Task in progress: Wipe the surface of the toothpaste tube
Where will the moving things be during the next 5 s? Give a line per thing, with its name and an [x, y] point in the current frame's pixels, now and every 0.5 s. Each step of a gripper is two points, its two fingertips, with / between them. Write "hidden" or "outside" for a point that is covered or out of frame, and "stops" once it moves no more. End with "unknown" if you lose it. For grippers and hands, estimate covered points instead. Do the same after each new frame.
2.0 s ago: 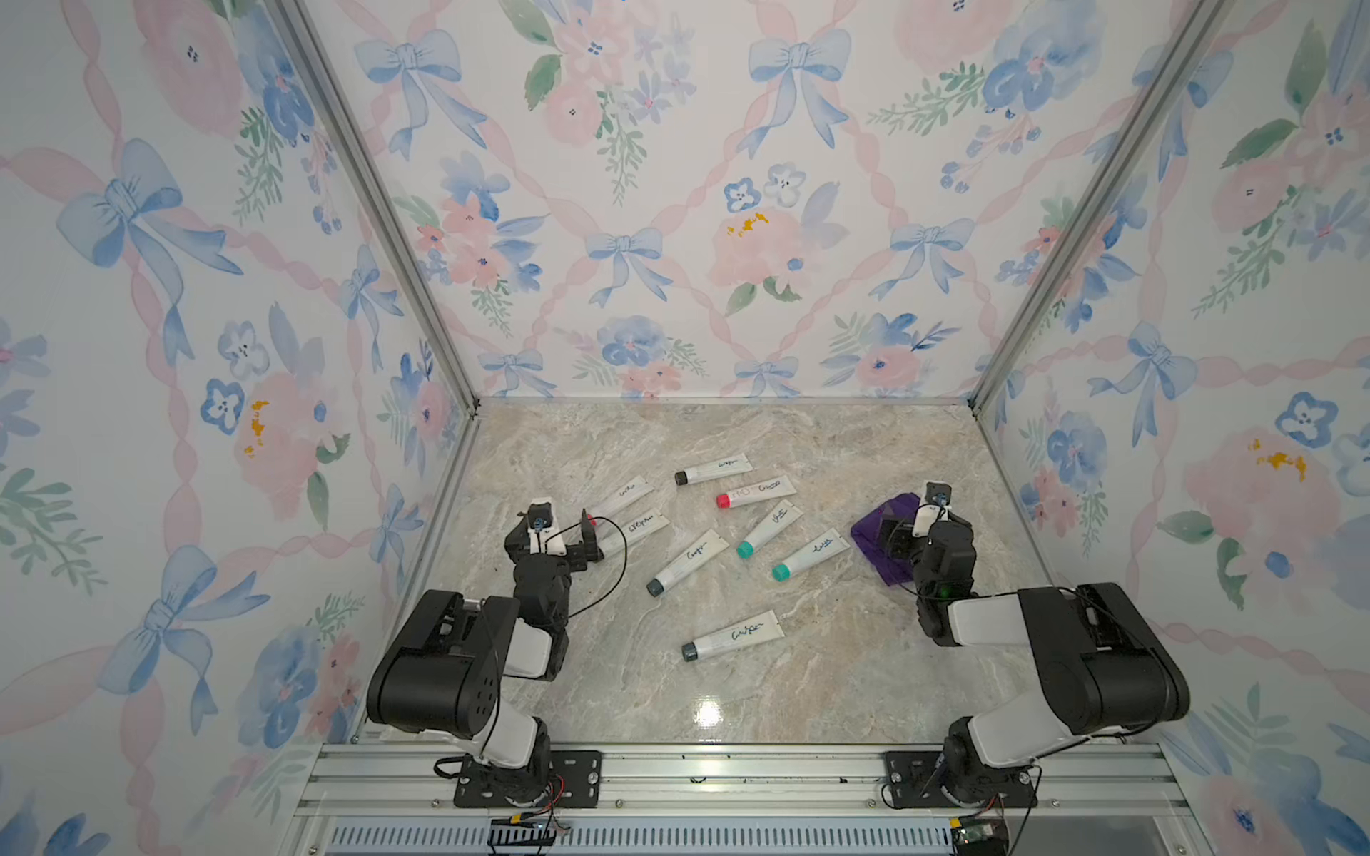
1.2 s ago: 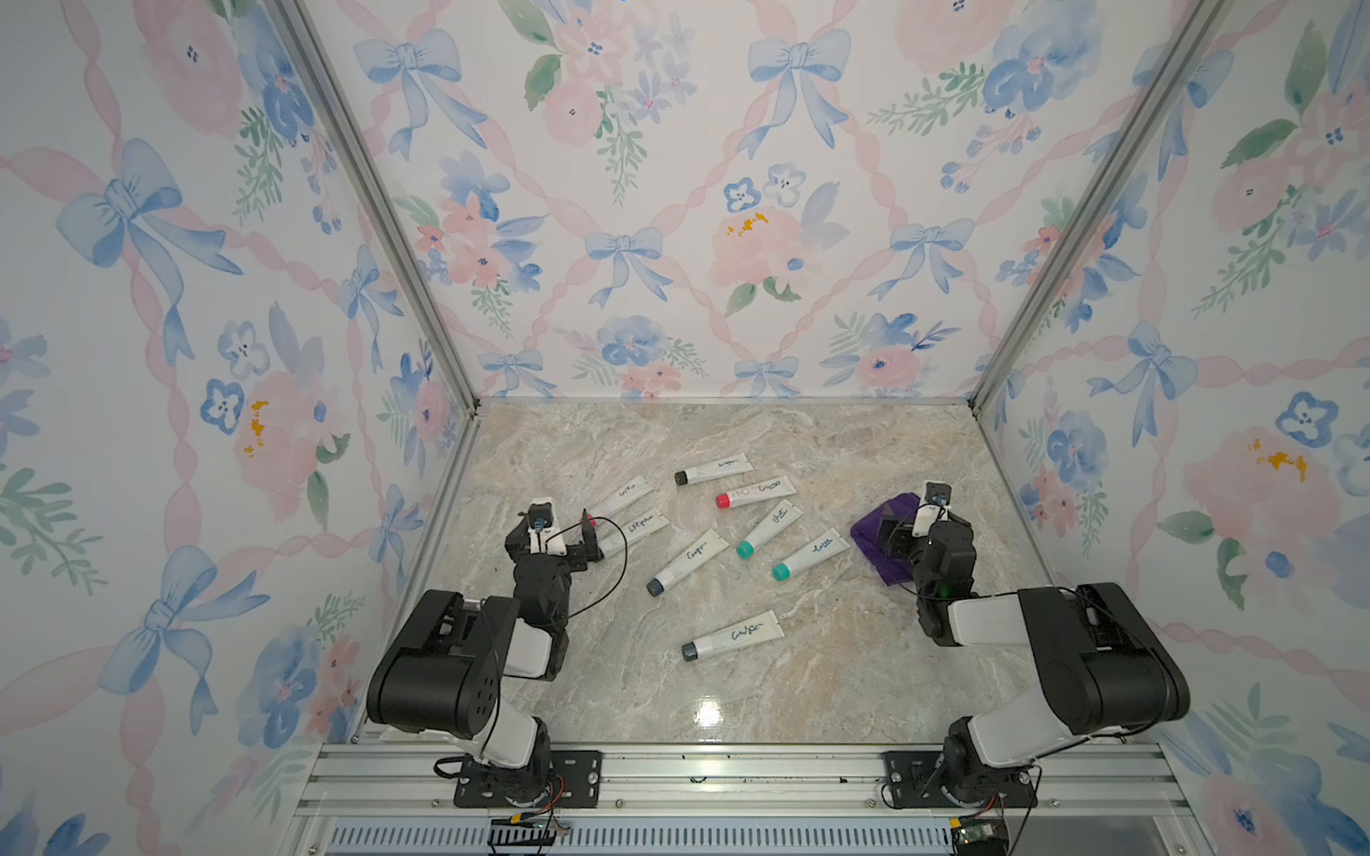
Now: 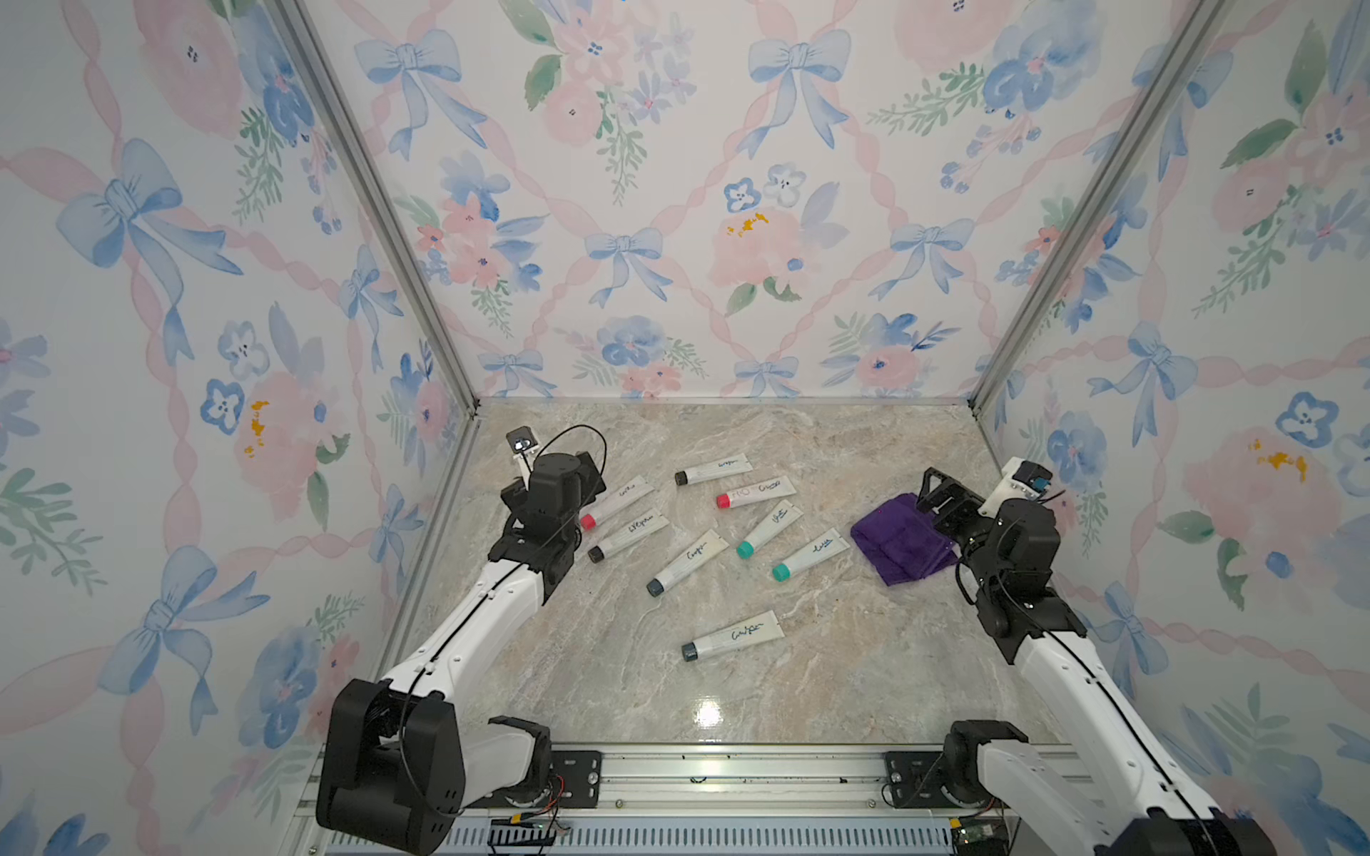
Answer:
white toothpaste tube with teal cap: [809, 556] [809, 556] [809, 556] [809, 556] [809, 556] [809, 557] [806, 565] [801, 583] stops
robot's left gripper: [528, 479]/[580, 455] [587, 491]/[635, 476] [682, 558]/[731, 571] [755, 547]/[795, 572] [777, 558]/[807, 583] [786, 569]/[799, 581] [781, 585]/[790, 594] [773, 600]/[782, 610] stops
robot's right gripper: [931, 470]/[974, 498] [868, 494]/[915, 515] [848, 528]/[898, 543] [867, 530]/[915, 549] [870, 537]/[917, 556] [870, 538]/[915, 557] [870, 542]/[914, 560] [859, 538]/[904, 556] [849, 512]/[885, 524] [844, 525]/[879, 531] [860, 531]/[873, 534]

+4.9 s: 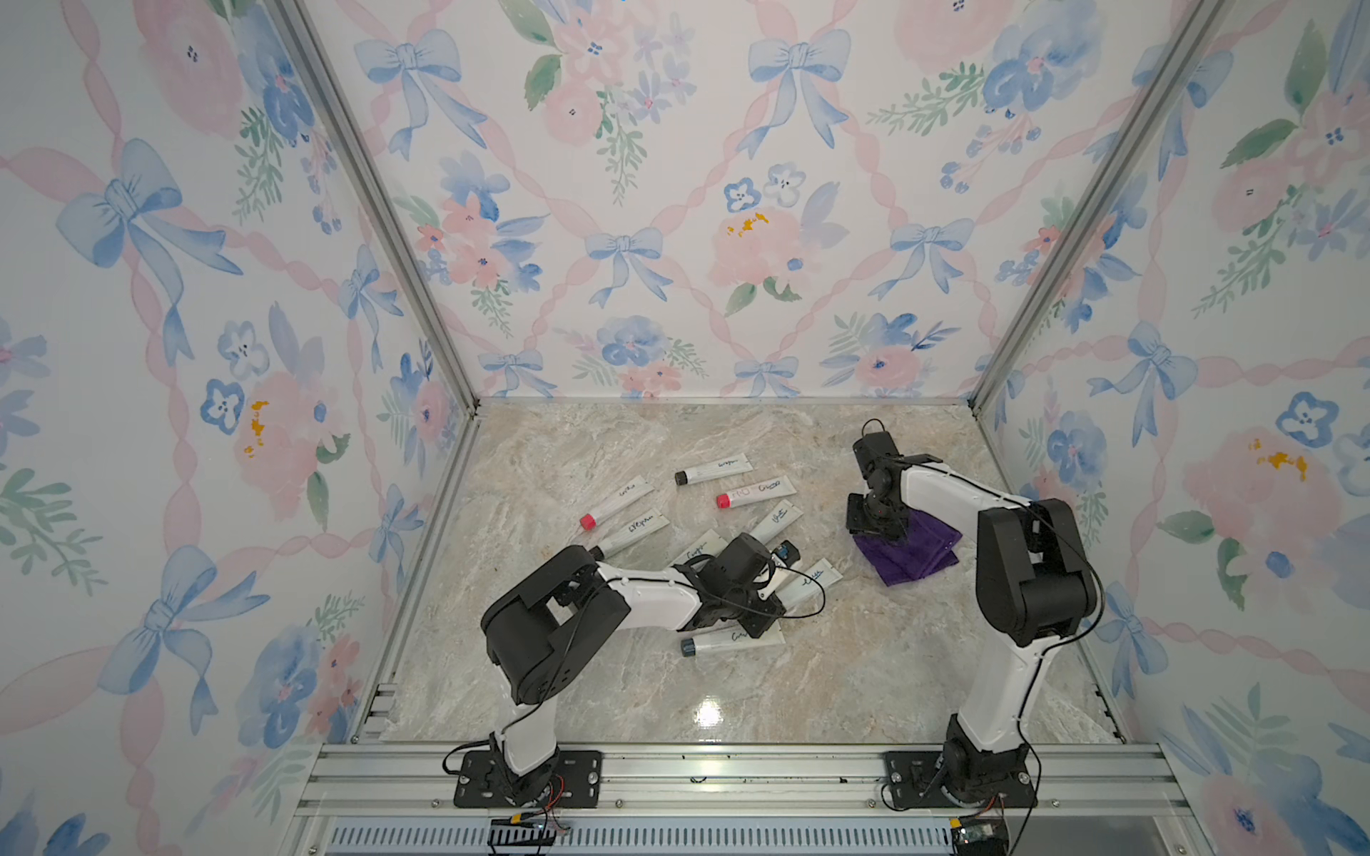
purple cloth: [905, 541] [904, 563] [889, 576] [871, 586] [872, 588] [877, 585] [867, 586] [871, 580] [864, 583] [857, 586] [850, 588]
robot's right gripper: [855, 530]/[875, 533] [870, 544]/[875, 545] [857, 560]/[862, 561] [829, 568]/[834, 569] [828, 574]/[833, 575] [835, 571]/[840, 571] [823, 577]/[829, 577] [832, 568]/[838, 569] [834, 571]/[840, 572] [825, 573]/[831, 573] [811, 578]/[817, 578]

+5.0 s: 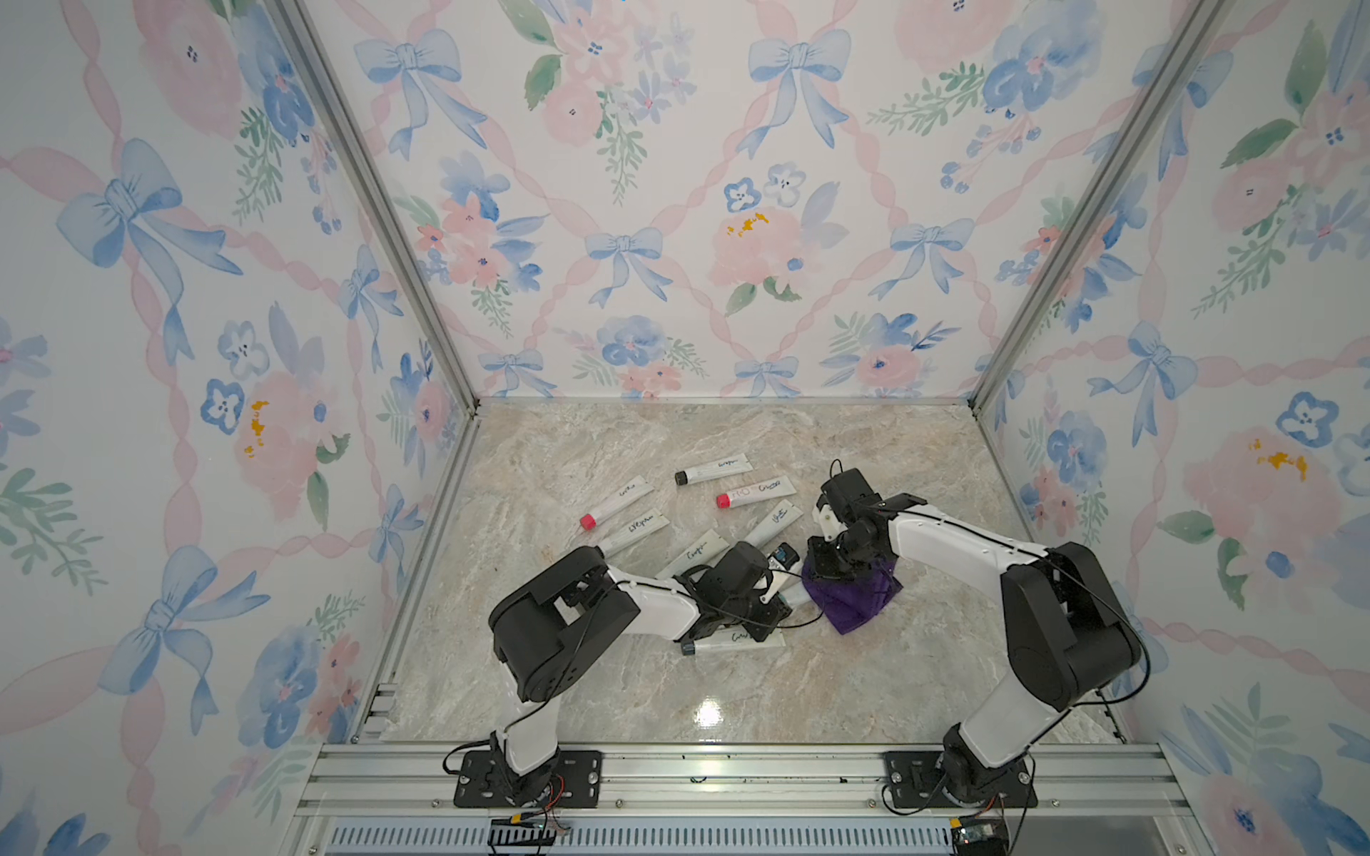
purple cloth: [850, 588] [853, 590] [856, 592] [863, 591] [873, 587] [883, 583] [871, 586] [868, 580] [874, 575] [857, 584] [881, 578]
robot's right gripper: [811, 578]/[817, 578] [835, 573]/[841, 574] [809, 586]/[815, 586] [830, 574]/[836, 574] [825, 579]/[831, 579] [832, 576]/[839, 576] [836, 573]/[843, 573] [819, 573]/[826, 573] [831, 567]/[837, 567] [808, 573]/[814, 574] [842, 565]/[848, 566]

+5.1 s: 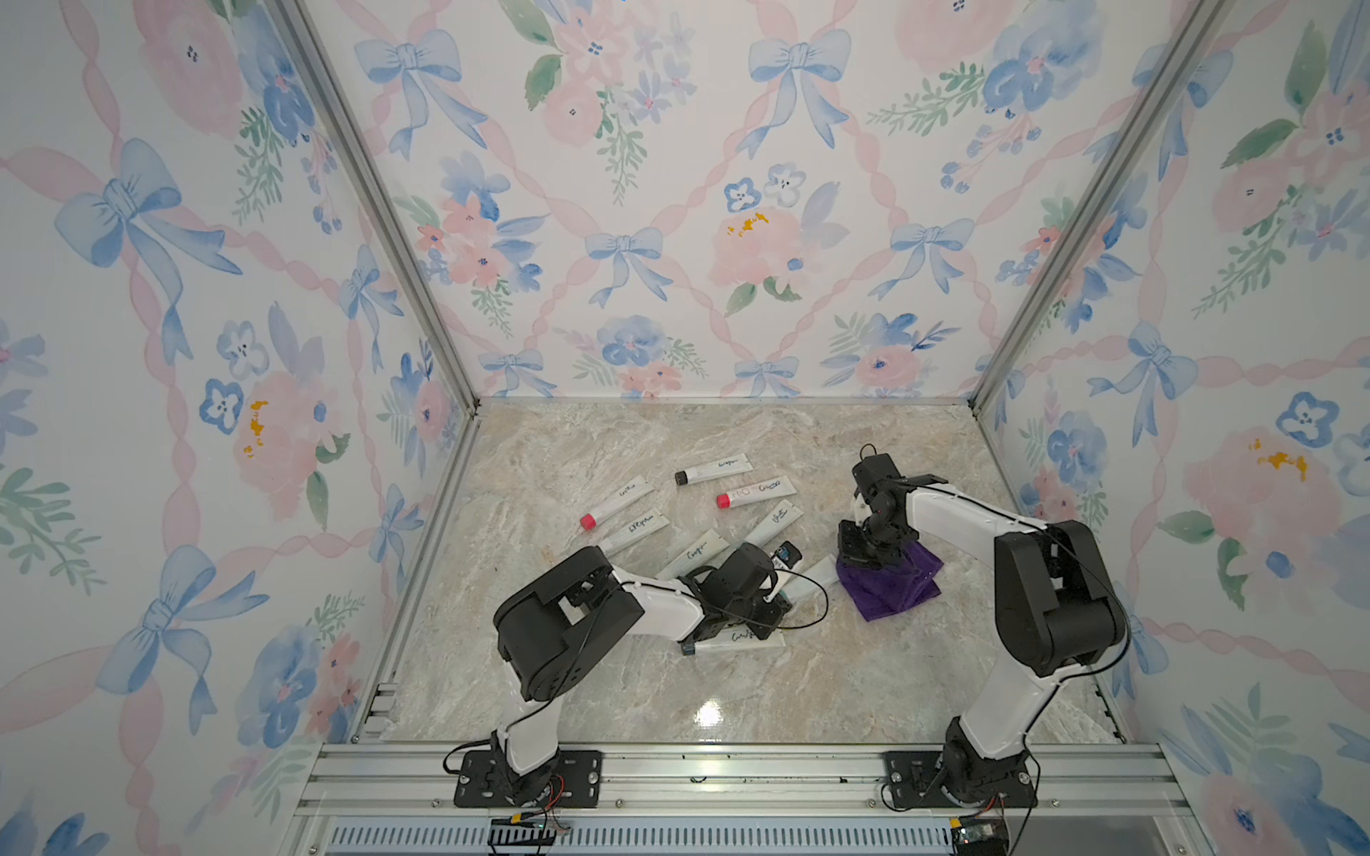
purple cloth: [888, 576] [866, 579] [873, 574] [870, 574] [873, 574] [872, 576] [870, 589] [929, 612] [920, 612] stops
white toothpaste tube with teal cap: [803, 586] [803, 586] [803, 586] [803, 586] [803, 586] [803, 586] [807, 581] [830, 554] [866, 542] stops
robot's left gripper: [780, 599]/[789, 608] [780, 599]/[788, 608] [780, 599]/[789, 608] [780, 599]/[788, 608] [780, 599]/[789, 608] [780, 599]/[789, 608] [779, 597]/[788, 606] [807, 568]/[816, 576] [850, 553]/[859, 561] [814, 543]/[839, 564] [733, 523]/[761, 538]
robot's right gripper: [844, 564]/[850, 565] [813, 570]/[819, 571] [839, 560]/[846, 560] [815, 568]/[822, 569] [825, 564]/[831, 564] [824, 567]/[830, 567] [842, 575]/[848, 576] [886, 588]/[892, 590] [876, 588]/[883, 590] stops

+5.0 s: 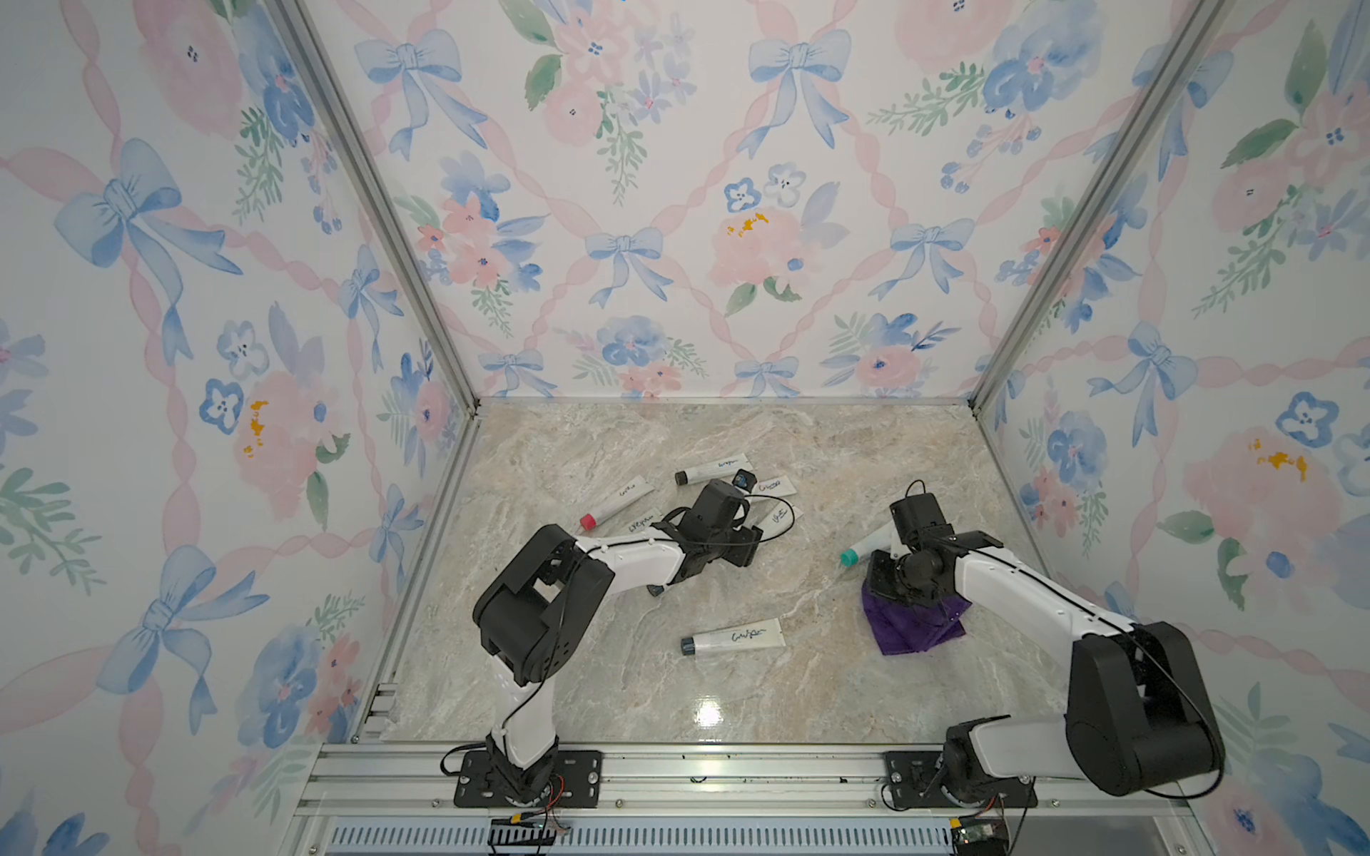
purple cloth: [914, 612] [912, 612] [910, 612] [910, 612] [898, 608] [885, 604] stops
white toothpaste tube with teal cap: [768, 529] [768, 529] [768, 529] [764, 544] [780, 567] [796, 591] [809, 610] stops
robot's left gripper: [733, 523]/[761, 538] [730, 538]/[757, 553] [742, 544]/[759, 555] [748, 561]/[758, 568] [761, 601]/[770, 610] [780, 620]/[788, 630] stops
robot's right gripper: [871, 588]/[878, 590] [868, 588]/[876, 591] [868, 589]/[874, 591] [866, 589]/[873, 591] [863, 569]/[869, 572] [858, 565]/[864, 567] [828, 585]/[835, 587] [831, 585]/[838, 586] [841, 584]/[848, 585] [832, 591]/[839, 591] [844, 591]/[851, 592]

